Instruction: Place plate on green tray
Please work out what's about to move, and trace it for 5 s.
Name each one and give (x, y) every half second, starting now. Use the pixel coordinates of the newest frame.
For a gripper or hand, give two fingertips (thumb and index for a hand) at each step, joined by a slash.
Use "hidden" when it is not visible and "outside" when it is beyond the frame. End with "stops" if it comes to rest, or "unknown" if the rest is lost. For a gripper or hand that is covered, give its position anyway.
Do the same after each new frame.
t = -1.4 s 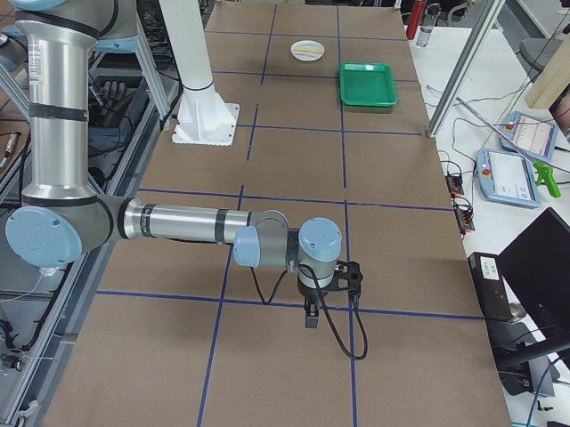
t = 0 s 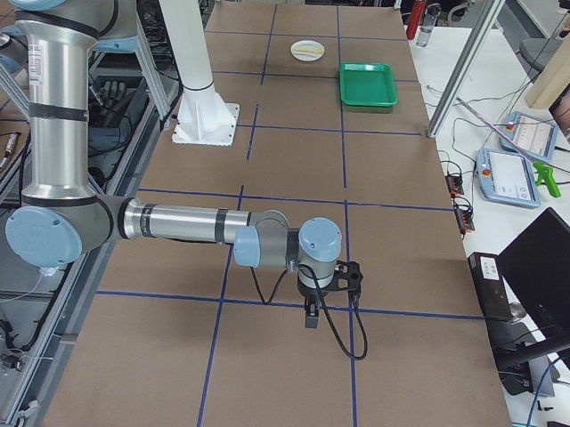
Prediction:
white plate with yellow utensils: (307, 51) (307, 51) (307, 51) (307, 51) (307, 51) (307, 51) (307, 51) (306, 51) (326, 53) (342, 62) (355, 73)
right gripper (far arm): outside outside (314, 32)/(314, 29) (311, 38)/(311, 35) (308, 43)/(308, 41) (307, 44)/(307, 43) (307, 43)/(307, 41) (307, 42)/(307, 40) (323, 46)/(323, 43) (337, 54)/(337, 51) (349, 63)/(349, 61)

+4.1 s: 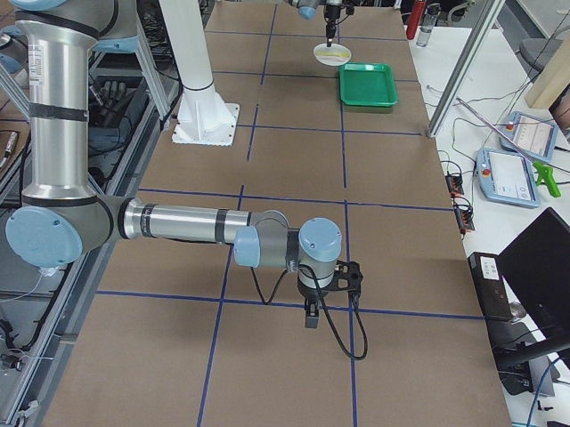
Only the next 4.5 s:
white plate with yellow utensils: (332, 54) (346, 65) (359, 76) (367, 82) stops
right gripper (far arm): (329, 47)/(329, 44) (341, 56)/(340, 54) (353, 65)/(352, 63) (354, 65)/(354, 63) (342, 52)/(342, 49) (330, 39)/(329, 36) outside outside outside outside
human hand: outside outside outside outside outside (564, 190)/(565, 184) (561, 189)/(561, 182) (555, 186)/(555, 177) stops

